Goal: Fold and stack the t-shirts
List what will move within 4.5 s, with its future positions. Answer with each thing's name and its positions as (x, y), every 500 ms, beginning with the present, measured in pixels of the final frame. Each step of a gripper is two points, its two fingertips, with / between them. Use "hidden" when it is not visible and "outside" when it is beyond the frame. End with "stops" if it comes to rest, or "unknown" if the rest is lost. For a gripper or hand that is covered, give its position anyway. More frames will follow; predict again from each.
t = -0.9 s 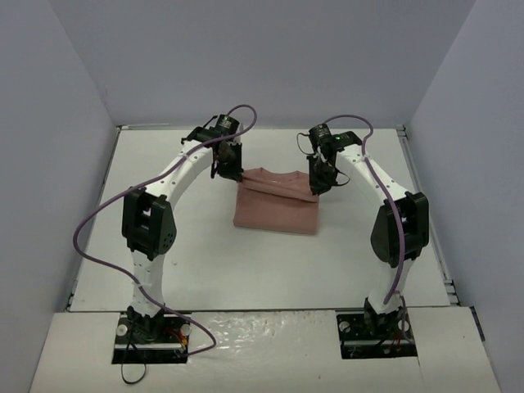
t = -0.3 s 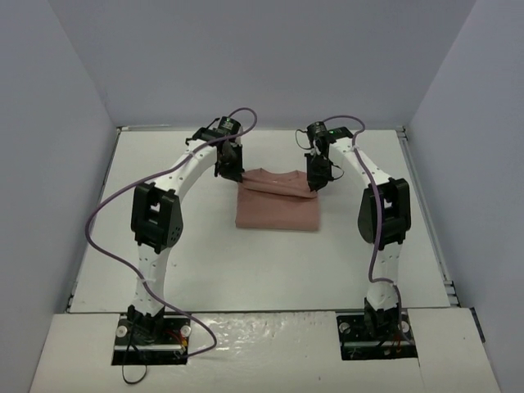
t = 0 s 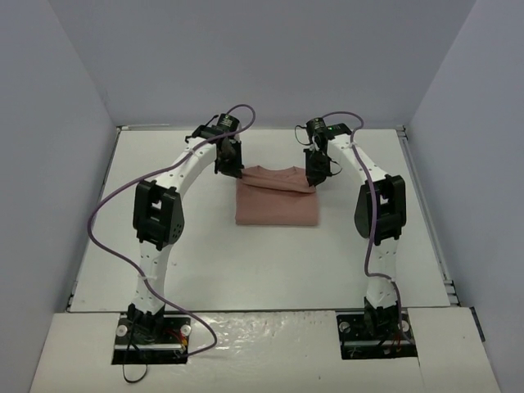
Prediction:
robot's left gripper: (241, 177)/(241, 177) (239, 177)/(240, 176) (227, 162)/(233, 160) (252, 158)/(257, 157) (251, 174)/(254, 172) (242, 163)/(246, 161) (252, 206)/(257, 204) (239, 228)/(243, 226) (193, 172)/(202, 171) (88, 167)/(129, 161)
robot's right gripper: (311, 187)/(311, 187) (309, 179)/(311, 179) (307, 155)/(315, 156) (296, 161)/(300, 162) (296, 176)/(298, 178) (303, 163)/(307, 165) (287, 207)/(291, 208) (294, 224)/(297, 226) (316, 163)/(335, 164) (379, 143)/(417, 147)

